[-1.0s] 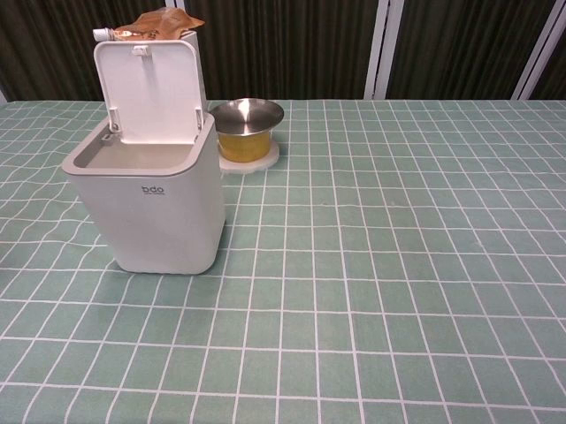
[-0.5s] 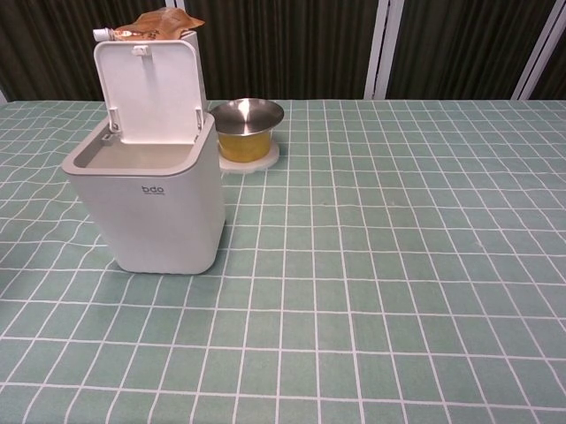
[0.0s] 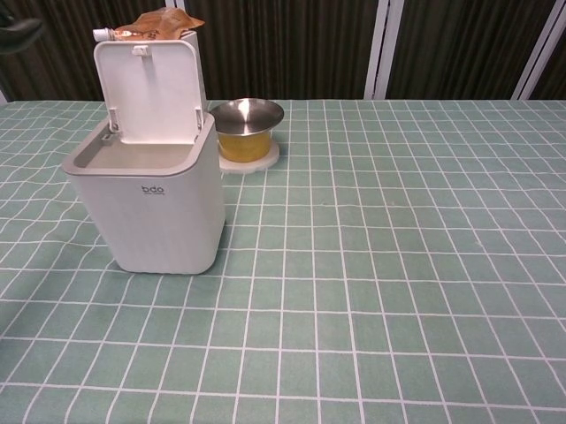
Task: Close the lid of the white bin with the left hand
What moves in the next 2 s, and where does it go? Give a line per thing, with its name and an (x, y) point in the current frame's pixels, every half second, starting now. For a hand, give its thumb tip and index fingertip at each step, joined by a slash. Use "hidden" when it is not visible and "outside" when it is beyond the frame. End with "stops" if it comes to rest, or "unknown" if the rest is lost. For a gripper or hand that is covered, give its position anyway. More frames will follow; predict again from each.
white bin lid: (149, 92) (149, 92) (147, 93) (139, 108) (141, 139)
five-fingered robot hand: (41, 24)/(64, 0) (123, 56)/(152, 24) (127, 76)/(157, 42) (97, 111)/(142, 84) (80, 163)/(139, 143)

